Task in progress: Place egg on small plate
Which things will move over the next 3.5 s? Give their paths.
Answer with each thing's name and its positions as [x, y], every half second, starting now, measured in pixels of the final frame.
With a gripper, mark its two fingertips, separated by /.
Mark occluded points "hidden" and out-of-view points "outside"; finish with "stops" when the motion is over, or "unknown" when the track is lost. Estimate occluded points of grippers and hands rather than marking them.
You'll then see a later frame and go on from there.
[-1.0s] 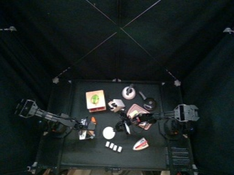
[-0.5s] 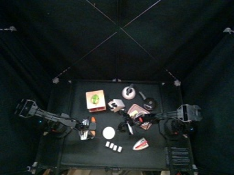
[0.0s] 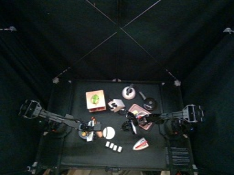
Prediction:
brown egg: [99, 134] [106, 134] [108, 134] stops
robot's left gripper: [101, 131]/[100, 139] [109, 129]/[109, 137] [111, 129]/[110, 137] stops

